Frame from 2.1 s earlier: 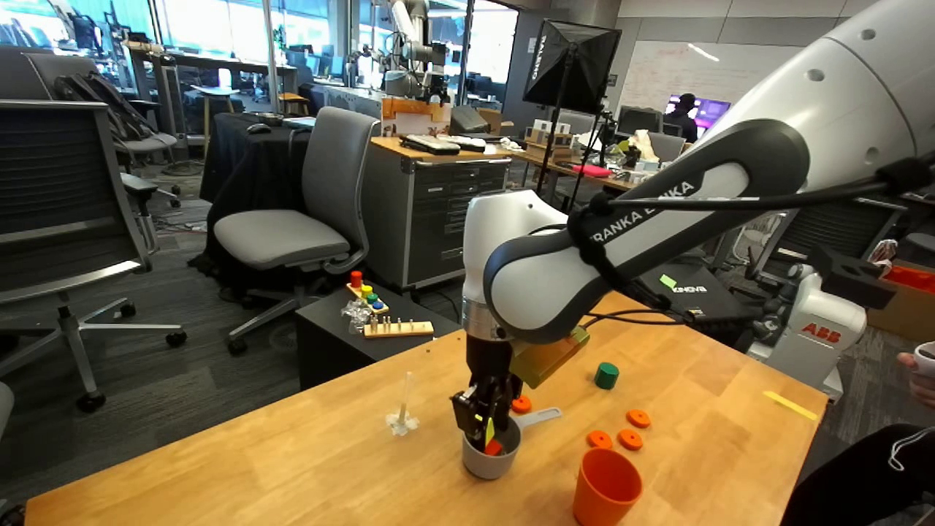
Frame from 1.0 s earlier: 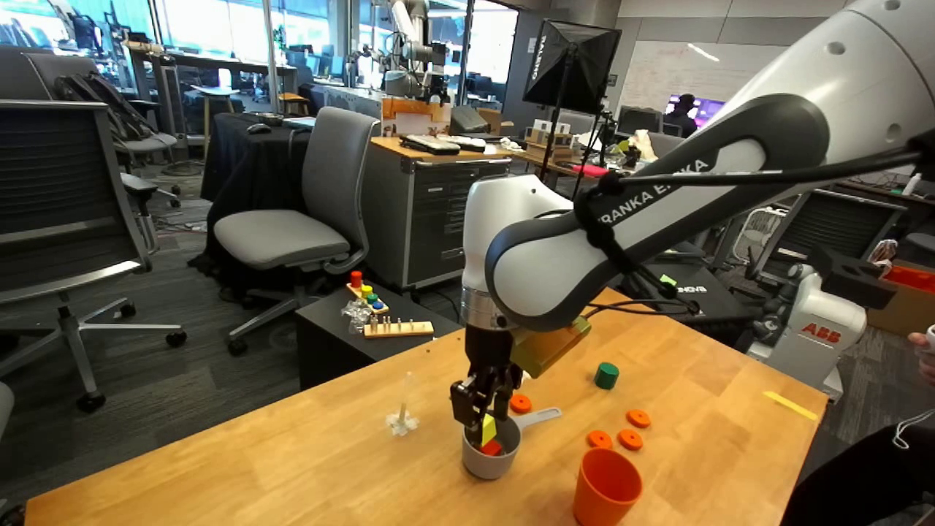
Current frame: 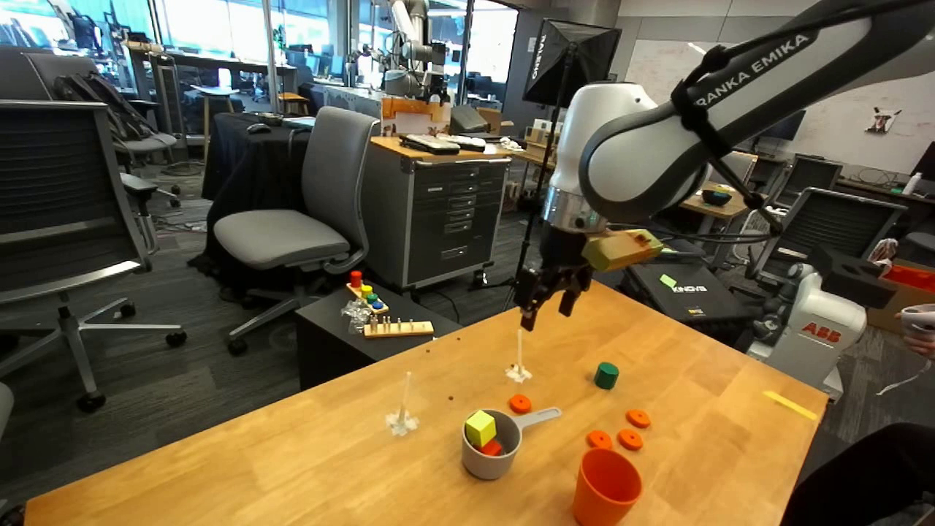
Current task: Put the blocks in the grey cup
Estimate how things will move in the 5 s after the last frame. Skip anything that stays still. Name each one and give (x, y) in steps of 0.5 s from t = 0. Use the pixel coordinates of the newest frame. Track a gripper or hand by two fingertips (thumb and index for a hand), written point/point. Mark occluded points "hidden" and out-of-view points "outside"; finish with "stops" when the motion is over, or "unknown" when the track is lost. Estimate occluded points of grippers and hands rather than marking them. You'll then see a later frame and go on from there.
green cylinder block: (606, 376) (606, 376) (606, 376) (606, 376) (606, 376) (606, 376) (606, 376) (606, 376) (605, 376) (601, 375) (583, 364)
human hand holding a controller: (912, 320)/(904, 339) (918, 355)/(896, 371) (905, 376)/(878, 386) (898, 384)/(873, 392) (902, 388)/(878, 396) (904, 393)/(881, 402) (896, 401)/(876, 411) (891, 407)/(872, 417) (889, 408)/(870, 417) (893, 394)/(872, 403) (898, 364)/(874, 373)
gripper: (562, 315)/(527, 329) (632, 308)/(598, 312) (636, 339)/(600, 340) (625, 352)/(589, 353) (620, 352)/(584, 352) (630, 357)/(593, 357) (636, 360)/(598, 359) (632, 368)/(594, 367) (626, 376)/(590, 375) (611, 378)/(594, 377) (595, 370)/(578, 369)

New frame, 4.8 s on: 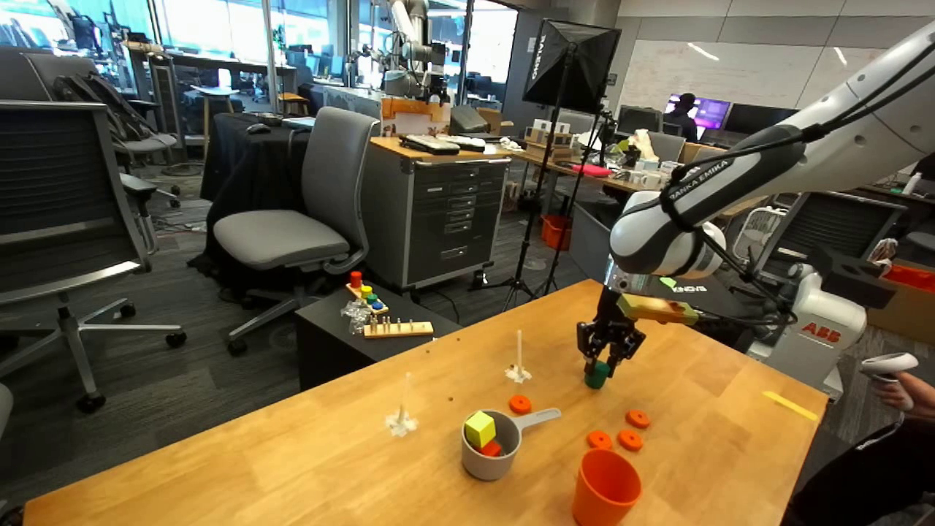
green cylinder block: (596, 374) (564, 350) (536, 345) (512, 366) (495, 383) (493, 398) (491, 412) stops
human hand holding a controller: (898, 376)/(875, 383) (898, 348)/(873, 361) (900, 352)/(869, 365) (907, 354)/(874, 367) (910, 359)/(874, 371) (913, 363)/(874, 374) (915, 367)/(873, 378) (911, 372)/(870, 382) (906, 379)/(868, 389) (915, 370)/(876, 382) (924, 348)/(888, 359)
gripper: (606, 376)/(589, 375) (573, 354)/(555, 352) (546, 348)/(528, 346) (521, 369)/(502, 369) (507, 384)/(487, 386) (505, 401)/(485, 404) (503, 412)/(482, 416) stops

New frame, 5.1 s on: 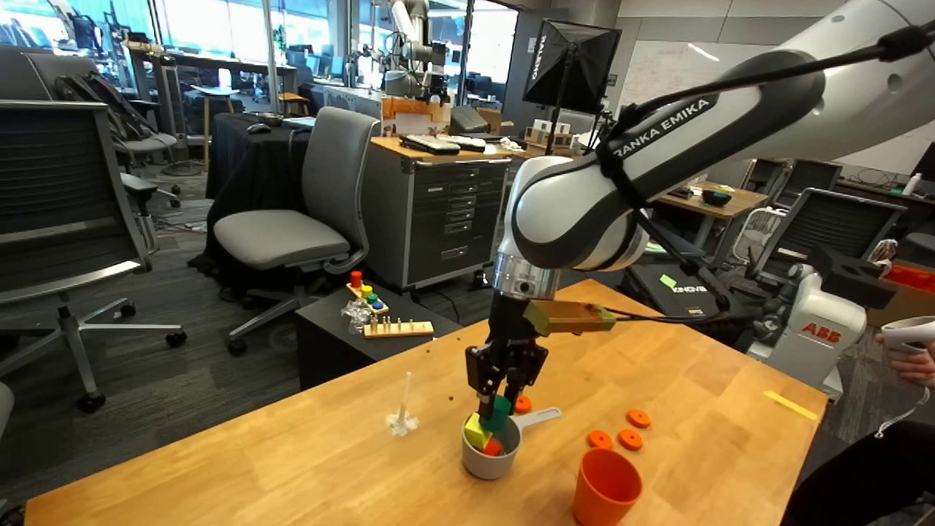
green cylinder block: (494, 413) (486, 396) (483, 398) (481, 402) (479, 406) (476, 412) (477, 412) (481, 410) (492, 410) stops
human hand holding a controller: (925, 345)/(890, 355) (907, 345)/(871, 354) (904, 353)/(866, 360) (903, 361)/(863, 368) (902, 368)/(860, 374) (905, 369)/(863, 376) (916, 372)/(874, 380) (927, 381)/(885, 385) (932, 383)/(893, 386) stops
gripper: (507, 413)/(486, 418) (498, 395)/(477, 400) (499, 389)/(479, 394) (497, 392)/(476, 397) (491, 407)/(470, 412) (488, 410)/(467, 416) (488, 411)/(467, 417) (492, 409)/(470, 415) (504, 417)/(483, 423) (508, 423)/(487, 429) (518, 416)/(477, 427)

